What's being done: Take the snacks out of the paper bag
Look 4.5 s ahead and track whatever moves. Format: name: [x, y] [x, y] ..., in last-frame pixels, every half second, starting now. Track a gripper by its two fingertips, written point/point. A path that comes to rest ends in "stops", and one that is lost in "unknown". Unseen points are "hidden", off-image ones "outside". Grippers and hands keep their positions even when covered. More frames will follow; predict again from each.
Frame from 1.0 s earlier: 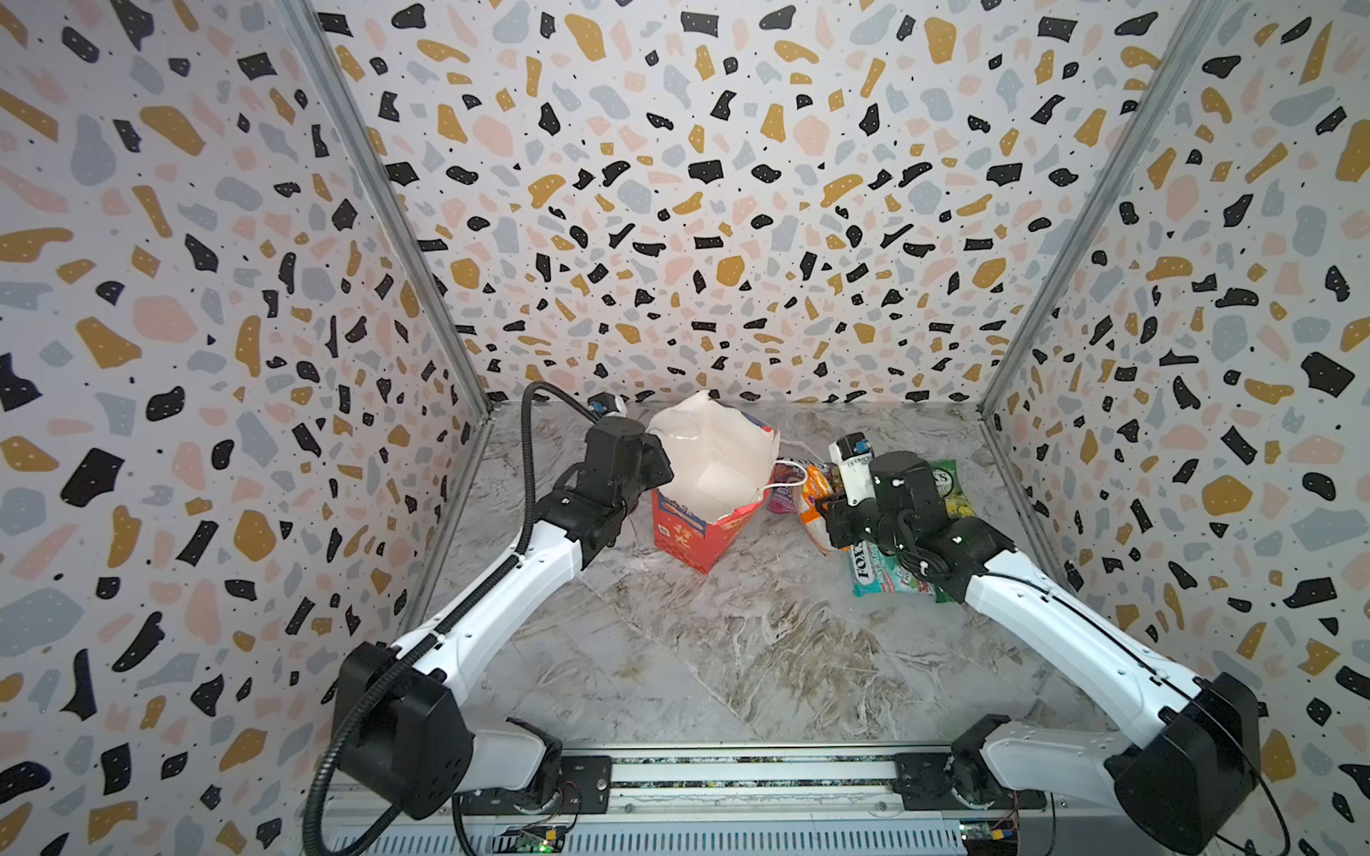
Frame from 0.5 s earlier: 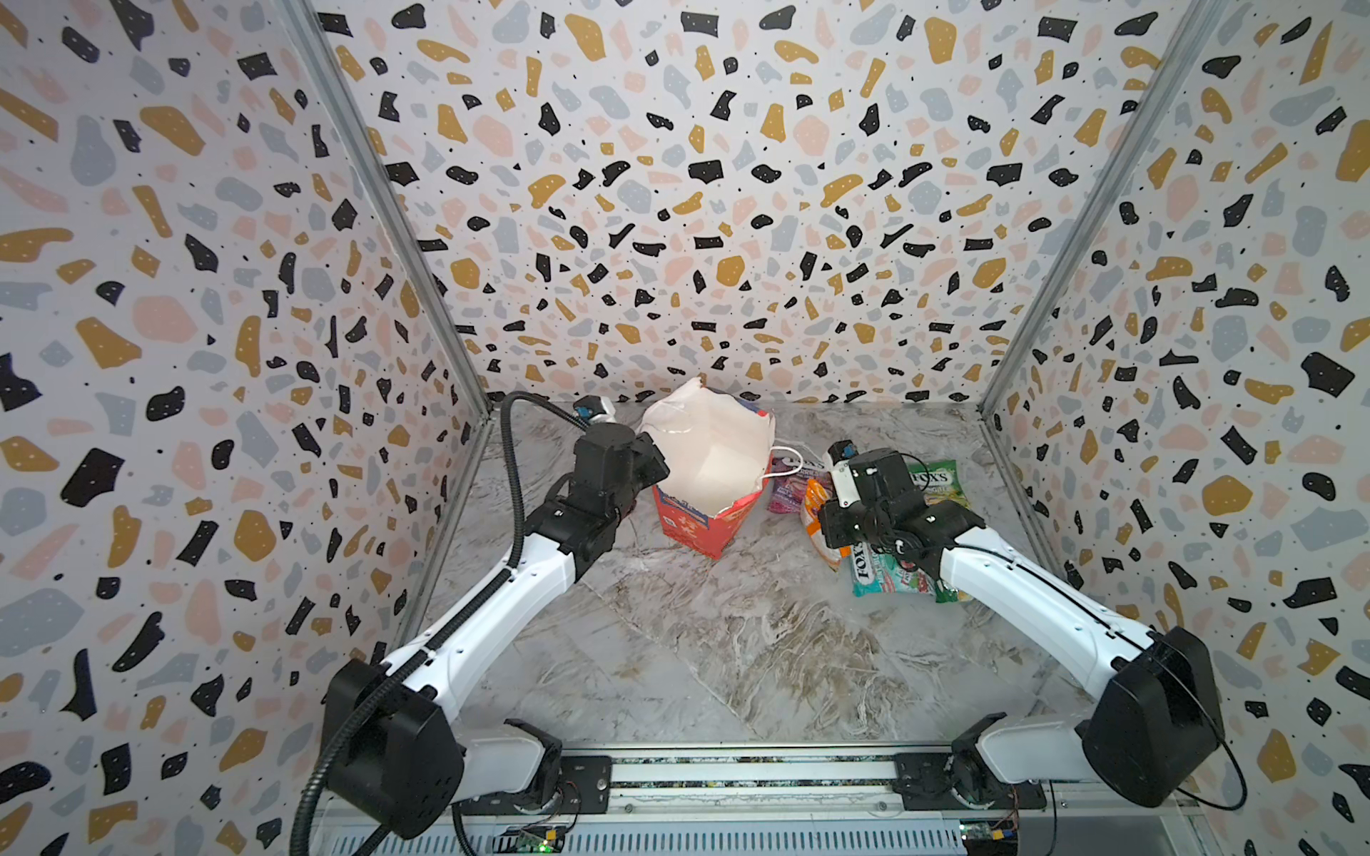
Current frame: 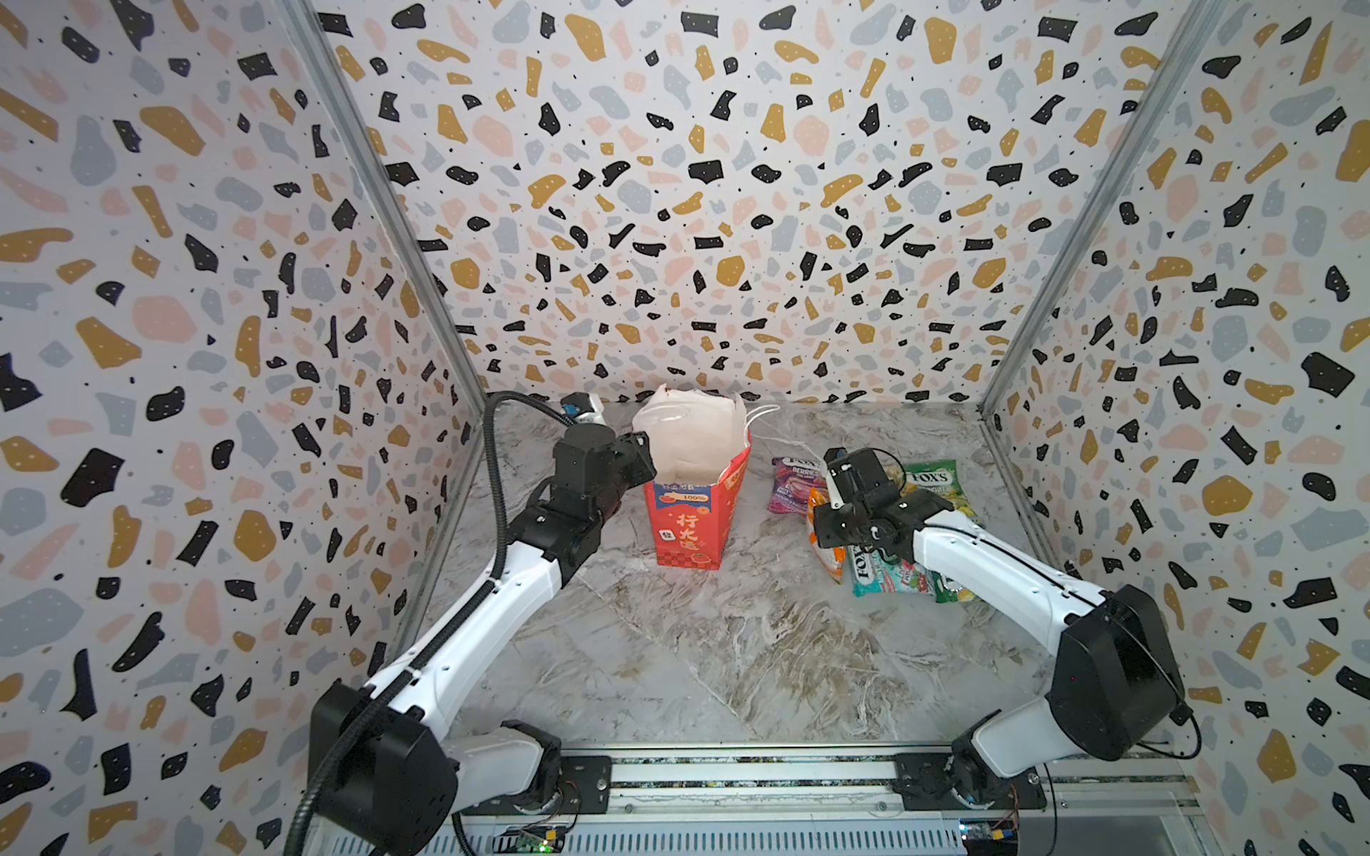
orange candy packet: [826, 533] [824, 548] [822, 564] [812, 562] stops
robot's left gripper: [627, 443]/[644, 436] [585, 466]/[611, 458] [595, 495]/[620, 489] [590, 493]/[616, 487] [568, 505]/[604, 495] [520, 528]/[563, 509] [502, 542]/[548, 521] [504, 549]/[548, 533] [512, 546]/[570, 531] [513, 546]/[571, 531]
robot's right gripper: [820, 524]/[827, 523] [816, 539]/[826, 537] [795, 535]/[813, 534] [789, 523]/[811, 523] [764, 554]/[771, 553] [767, 553]/[779, 550] [830, 479]/[878, 477] [901, 520]/[954, 525] stops

